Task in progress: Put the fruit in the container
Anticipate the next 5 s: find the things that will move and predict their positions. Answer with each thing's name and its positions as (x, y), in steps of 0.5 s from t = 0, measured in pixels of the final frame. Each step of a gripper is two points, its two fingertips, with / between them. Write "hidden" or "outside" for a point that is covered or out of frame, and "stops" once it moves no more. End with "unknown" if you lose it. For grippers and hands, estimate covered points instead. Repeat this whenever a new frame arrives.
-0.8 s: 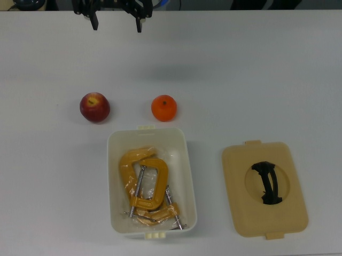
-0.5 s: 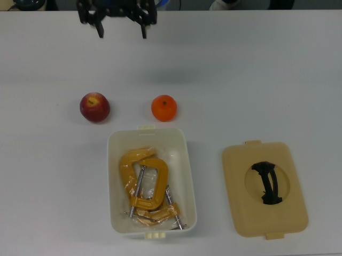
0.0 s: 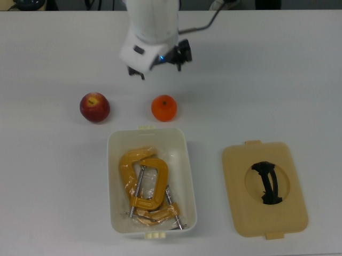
orange: (164, 108) (164, 108) (163, 109) (135, 91) (127, 111) (128, 145) (128, 173) (129, 177) stops
red apple: (95, 107) (95, 107) (95, 107) (95, 107) (95, 107) (95, 107) (95, 107) (93, 107) (87, 108) (82, 109) (76, 112)
gripper: (144, 76)/(177, 68) (156, 103)/(185, 95) (152, 108)/(176, 102) (121, 88)/(148, 85) (112, 110)/(143, 109) (114, 135)/(154, 135) (96, 87)/(132, 85) (89, 99)/(120, 94) (77, 103)/(101, 100) (84, 103)/(96, 102) (64, 101)/(93, 99)

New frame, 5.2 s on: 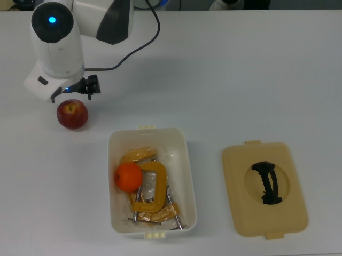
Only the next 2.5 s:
red apple: (72, 114) (68, 117) (79, 119) (102, 124) (145, 144) (159, 167)
gripper: (55, 100)/(88, 97) (49, 109)/(82, 107) (53, 118)/(83, 116) (82, 121)/(116, 122) (126, 136)/(163, 140) (128, 109)/(167, 117)

